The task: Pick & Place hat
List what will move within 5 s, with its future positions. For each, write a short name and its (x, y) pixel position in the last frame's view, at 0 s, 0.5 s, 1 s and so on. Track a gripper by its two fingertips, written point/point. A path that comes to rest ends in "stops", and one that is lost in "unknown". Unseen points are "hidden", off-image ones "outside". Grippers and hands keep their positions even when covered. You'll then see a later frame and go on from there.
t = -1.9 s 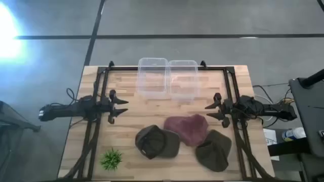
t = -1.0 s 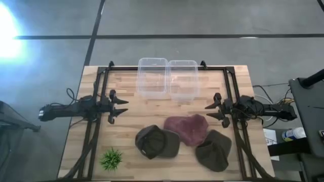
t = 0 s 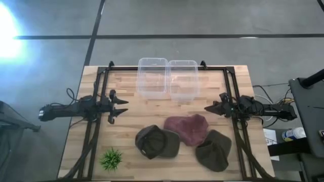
black baseball cap: (214, 151) (214, 151) (214, 151) (214, 152) (214, 153) (216, 155) (203, 130) (183, 78) (180, 66) (175, 78) (175, 81)
clear plastic bin: (152, 78) (152, 78) (152, 78) (152, 78) (152, 78) (152, 78) (152, 78) (152, 78) (149, 78) (145, 78) (145, 78)
clear plastic bin: (183, 80) (183, 80) (183, 80) (183, 80) (183, 80) (183, 80) (183, 80) (183, 80) (180, 79) (175, 79) (175, 79)
robot's left gripper: (128, 103)/(128, 109) (128, 103)/(128, 109) (128, 103)/(128, 109) (128, 103)/(128, 109) (128, 103)/(128, 109) (128, 103)/(128, 109) (128, 103)/(128, 109) (128, 103)/(128, 109) (128, 103)/(128, 109) (123, 94)/(120, 95) (134, 93)/(134, 95)
robot's right gripper: (206, 109)/(205, 108) (207, 124)/(205, 123) (208, 126)/(208, 124) (212, 133)/(210, 128) (214, 139)/(211, 134) (217, 140)/(217, 140) (213, 131)/(213, 131) (208, 67)/(208, 67) (191, 77)/(191, 77) (183, 76)/(189, 73) (196, 86)/(202, 80)

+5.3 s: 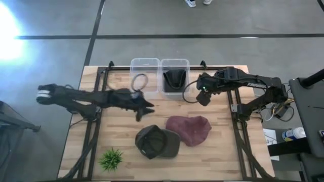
dark gray baseball cap: (157, 142) (157, 142) (157, 142) (160, 128) (167, 93) (172, 77) (175, 75) (178, 73) stops
robot's left gripper: (154, 104)/(155, 109) (169, 117)/(170, 123) (168, 128)/(167, 134) (164, 131)/(164, 131) (162, 94)/(162, 94) (162, 60)/(162, 60) (170, 73)/(173, 74) (176, 68)/(180, 73) (168, 104)/(171, 108) (161, 123)/(164, 125) (165, 127)/(168, 128)
robot's right gripper: (203, 92)/(208, 86) (214, 92)/(219, 85) (217, 93)/(222, 87) (216, 93)/(220, 87) (215, 91)/(219, 85) (217, 78)/(224, 73) (216, 94)/(221, 89) (209, 118)/(212, 112) (199, 122)/(201, 116) (199, 134)/(200, 127) (190, 136)/(191, 130)

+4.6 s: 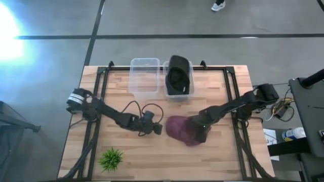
maroon baseball cap: (189, 130) (185, 130) (185, 130) (178, 117) (149, 80) (137, 70) (148, 81) stops
robot's left gripper: (161, 125)/(164, 126) (166, 126)/(169, 127) (175, 124)/(176, 125) (169, 121)/(169, 121) (135, 77)/(135, 77) (136, 77)/(136, 77) (145, 78)/(147, 78) (144, 74)/(146, 75) (144, 91)/(144, 93) (130, 100)/(128, 102) (123, 103)/(120, 104)
robot's right gripper: (197, 134)/(198, 128) (189, 136)/(190, 130) (186, 136)/(187, 129) (204, 130)/(204, 123) (205, 122)/(207, 115) (205, 127)/(207, 120) (205, 127)/(207, 120) (198, 125)/(198, 118) (207, 104)/(206, 96) (209, 103)/(210, 98) (218, 103)/(218, 97)

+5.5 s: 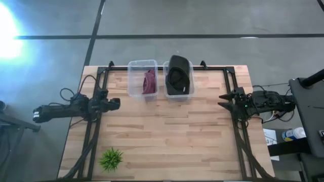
robot's left gripper: (121, 106)/(119, 106) (110, 123)/(107, 125) (123, 120)/(122, 123) (128, 103)/(128, 106) stops
robot's right gripper: (218, 103)/(219, 97) (218, 103)/(218, 97) (218, 103)/(218, 97) (218, 103)/(218, 97) (218, 103)/(218, 97) (218, 103)/(218, 97) (218, 103)/(218, 97) (213, 106)/(212, 97) (209, 107)/(208, 99) (206, 111)/(205, 103) (206, 111)/(205, 103)

